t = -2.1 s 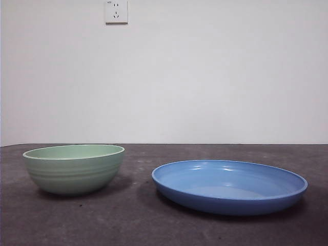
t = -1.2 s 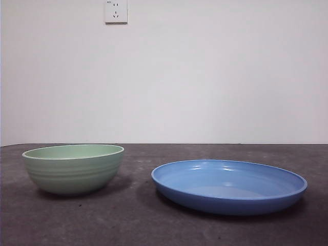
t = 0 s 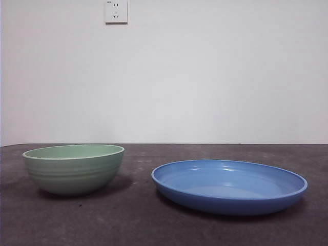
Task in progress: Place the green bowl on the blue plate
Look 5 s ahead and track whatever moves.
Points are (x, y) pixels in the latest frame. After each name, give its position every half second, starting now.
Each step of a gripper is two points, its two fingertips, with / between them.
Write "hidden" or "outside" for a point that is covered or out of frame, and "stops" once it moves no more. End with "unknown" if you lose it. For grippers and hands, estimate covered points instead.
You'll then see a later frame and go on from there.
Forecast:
green bowl: (74, 170) (74, 170) (74, 170) (74, 170) (74, 170) (74, 170) (74, 170) (74, 170) (74, 170) (86, 137) (178, 117)
left gripper: outside outside outside outside (0, 30)/(36, 16) (0, 67)/(40, 56) (0, 131)/(47, 122) (10, 165)/(61, 157) (33, 173)/(44, 171) (44, 127)/(53, 127) (136, 118)/(142, 116)

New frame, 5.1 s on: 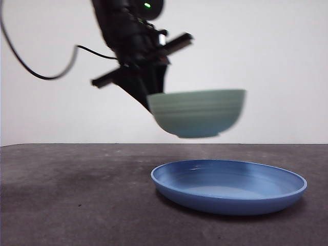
green bowl: (197, 113) (221, 147) (230, 168) stops
left gripper: (154, 116)/(160, 113) (177, 144)/(182, 142) (184, 162)/(190, 161) (170, 146)/(195, 141) (135, 69)/(186, 50) outside outside outside outside outside outside
right gripper: outside outside outside outside outside outside outside outside (283, 41)/(322, 79) (275, 107)/(311, 137) (275, 149)/(301, 168)

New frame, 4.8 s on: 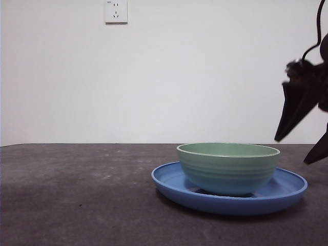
green bowl: (228, 169) (228, 169) (228, 169) (228, 169) (229, 169) (223, 154) (182, 140) (139, 149) (141, 167) (140, 170) (140, 170)
blue plate: (229, 187) (229, 187) (229, 187) (229, 187) (230, 186) (224, 171) (180, 157) (135, 170) (138, 187) stops
right gripper: (276, 141)/(305, 163) (274, 162)/(294, 176) (272, 172)/(283, 178) (272, 180)/(283, 183) (274, 185)/(280, 184) (267, 169)/(273, 168) (227, 155)/(232, 155) (191, 161)/(197, 161) (194, 179)/(200, 179) (190, 179)/(198, 182) (193, 131)/(222, 150)

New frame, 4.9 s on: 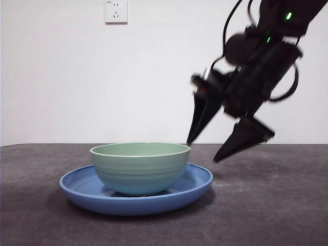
right gripper: (188, 143)/(214, 161) (214, 82)/(255, 107) (277, 0)/(311, 22) outside outside outside outside outside outside outside outside

